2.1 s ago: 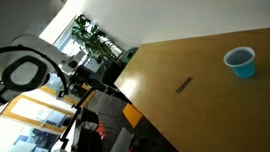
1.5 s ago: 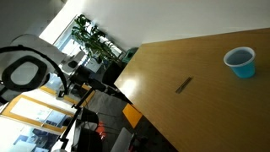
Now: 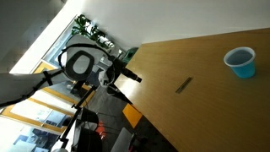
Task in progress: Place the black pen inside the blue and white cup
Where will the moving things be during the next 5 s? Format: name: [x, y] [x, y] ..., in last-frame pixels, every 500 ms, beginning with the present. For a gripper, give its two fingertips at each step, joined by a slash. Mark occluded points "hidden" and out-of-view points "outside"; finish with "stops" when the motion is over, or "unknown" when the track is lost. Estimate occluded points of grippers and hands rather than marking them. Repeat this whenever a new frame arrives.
black pen: [184, 85] [184, 85] [184, 85] [184, 85] [184, 85] [184, 85] [184, 85] [184, 85] [183, 84] [180, 83] [169, 80]
gripper: [141, 80]/[134, 76] [159, 81]/[151, 77] [163, 82]/[155, 78] [169, 85]/[160, 80] [175, 89]/[167, 83] [181, 84]/[172, 78] [186, 84]/[178, 78] [187, 84]/[181, 79] [187, 82]/[184, 80] [185, 81]/[184, 80] [175, 77]/[174, 77]

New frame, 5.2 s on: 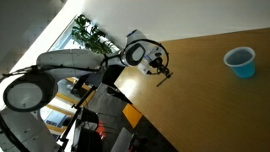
black pen: [165, 79] [161, 76] [166, 69] [173, 61] [178, 55] [183, 50] [193, 45] [205, 41] [217, 42] [225, 43] [232, 44]
gripper: [169, 77]/[168, 76] [165, 73]/[164, 73] [171, 65]/[170, 65] [177, 57]/[176, 56] [184, 48]/[184, 47] [185, 48]/[185, 46] [194, 38]/[194, 36] [205, 36]/[205, 34] [219, 42]/[220, 39] [227, 41]/[228, 38] [234, 42]/[235, 39]

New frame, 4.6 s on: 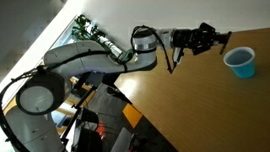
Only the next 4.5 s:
black pen: [226, 43] [233, 44] [238, 46] [240, 48] [242, 52] [241, 56] [246, 57] [248, 60] stops
gripper: [228, 41]/[229, 38] [236, 42]/[237, 40] [241, 43]/[241, 41] [243, 46]/[244, 43] [245, 48]/[245, 45] [242, 52]/[244, 39] [237, 51]/[239, 33] [223, 42]/[224, 22] [199, 45]/[200, 25] unknown

